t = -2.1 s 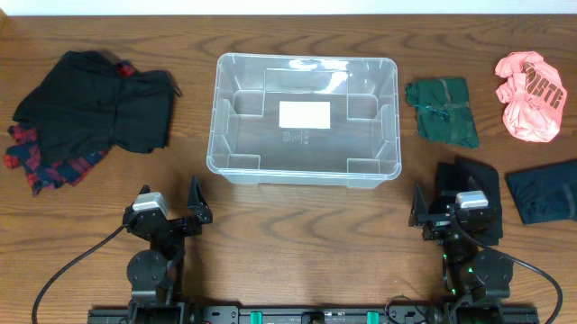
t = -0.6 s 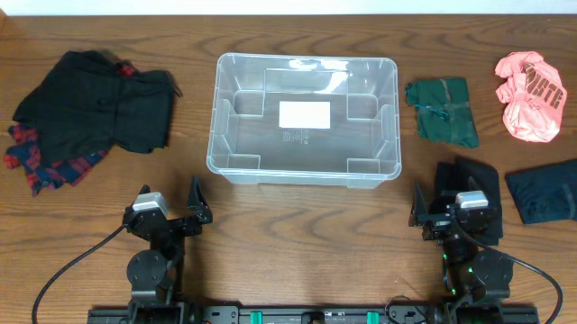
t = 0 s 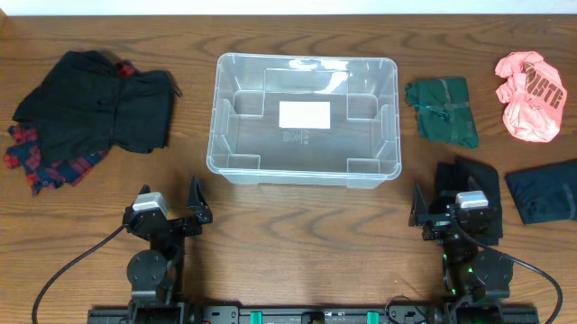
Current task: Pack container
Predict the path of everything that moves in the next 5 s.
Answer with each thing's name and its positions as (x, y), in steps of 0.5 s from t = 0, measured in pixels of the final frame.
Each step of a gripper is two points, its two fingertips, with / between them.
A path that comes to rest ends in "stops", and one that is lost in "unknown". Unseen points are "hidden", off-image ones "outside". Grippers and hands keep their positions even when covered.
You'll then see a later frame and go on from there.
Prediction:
large black garment: (96, 105) (96, 105) (96, 105) (96, 105) (96, 105) (96, 105) (104, 101) (109, 94) (129, 75) (229, 64) (264, 68)
robot's left gripper: (148, 186)/(193, 178) (139, 176)/(186, 166) (88, 112)/(130, 84) (89, 138)/(111, 99) (96, 148)/(108, 108) (107, 144)/(113, 118) (112, 121)/(113, 117) (106, 97)/(107, 95) (132, 70)/(133, 68) (253, 69)/(255, 67) (301, 86)/(303, 85)

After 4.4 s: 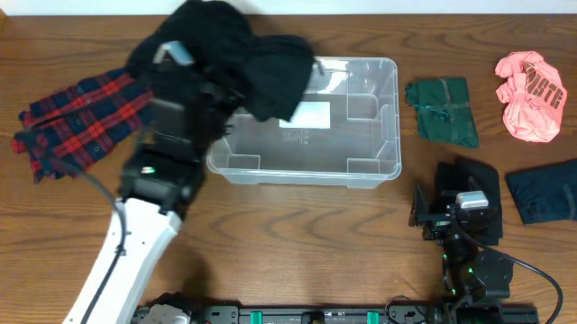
large black garment: (222, 63) (257, 67) (292, 71) (303, 73) (300, 72) (298, 77) (292, 95) (293, 98) (294, 100) (296, 103) (298, 105)
clear plastic bin: (305, 119) (307, 115) (309, 112) stops
robot's left gripper: (232, 68)/(234, 66) (298, 85)/(300, 83) (316, 85)/(318, 83) (314, 90)/(336, 68) (312, 87)/(341, 59) (315, 100)/(348, 74) (294, 96)/(329, 67) (289, 86)/(338, 74) (249, 46)/(302, 55) (257, 43)/(299, 57) (257, 71)/(293, 85)

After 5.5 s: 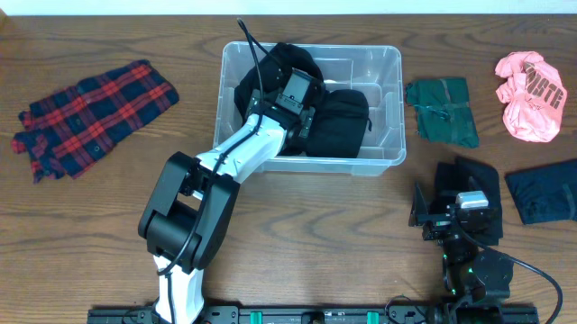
large black garment: (301, 107) (303, 110) (303, 110) (303, 110) (303, 110) (303, 115) (304, 121) stops
robot's left gripper: (260, 102)/(296, 114) (272, 119)/(311, 127) (287, 110)/(327, 115) (254, 76)/(296, 82) (258, 86)/(286, 91) (265, 102)/(265, 102) (247, 107)/(275, 110) (239, 84)/(280, 87) (135, 84)/(183, 72) (112, 107)/(157, 100) (106, 108)/(150, 117)

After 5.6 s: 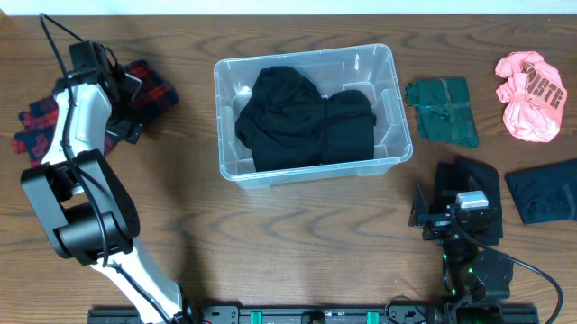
red and navy plaid shirt: (92, 120) (92, 120) (87, 121) (81, 121) (109, 91) (161, 51) (258, 63) (301, 90) (309, 108) (323, 131) (324, 131)
robot's left gripper: (91, 115)/(131, 133) (92, 111)/(130, 130) (104, 115)/(109, 117) (111, 123)/(112, 123) (96, 73)/(97, 74) (150, 35)/(152, 36) (244, 43)/(245, 44) (279, 67)/(279, 68) (292, 62)/(311, 95) (306, 81)/(336, 112) (261, 103)/(293, 122)

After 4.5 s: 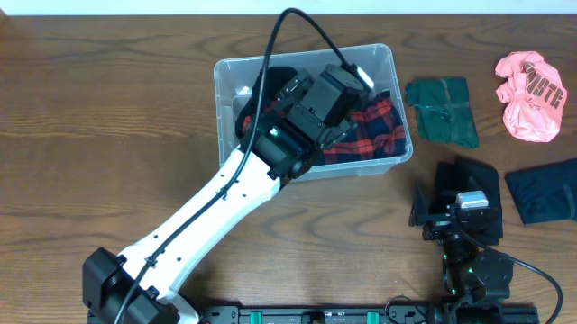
robot's left gripper: (306, 81)/(336, 112) (261, 103)/(293, 122) (249, 111)/(285, 129) (194, 81)/(244, 92) (102, 108)/(150, 92) (87, 130)/(131, 107) (90, 135)/(134, 112) (91, 136)/(135, 114) (86, 138)/(131, 116) stops
robot's right gripper: (418, 183)/(468, 180) (418, 183)/(468, 180) (418, 183)/(468, 180) (418, 183)/(468, 180) (428, 178)/(481, 177) (458, 142)/(523, 141) (460, 60)/(512, 55) (463, 94)/(500, 98) (455, 117)/(487, 118) (454, 121)/(477, 122) (454, 119)/(475, 121)

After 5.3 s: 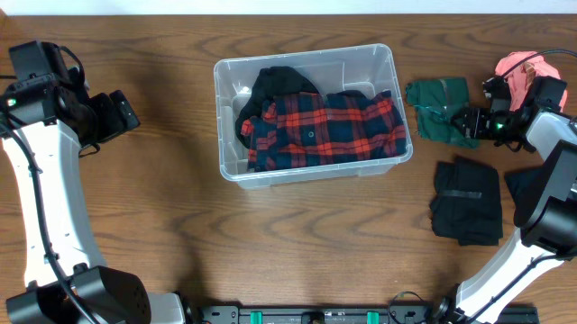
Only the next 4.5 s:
folded green garment: (443, 112) (426, 82) (410, 52) (394, 22) (278, 58) (254, 74) (253, 84) (252, 89) (253, 94) (255, 95)
robot's right gripper: (453, 121)/(469, 122) (454, 119)/(454, 119) (491, 60)/(492, 60) (404, 20)/(405, 20) (275, 60)/(276, 60) (261, 85)/(267, 85) (255, 84)/(280, 76) (252, 80)/(275, 68) (253, 103)/(276, 91) (261, 76)/(300, 56)

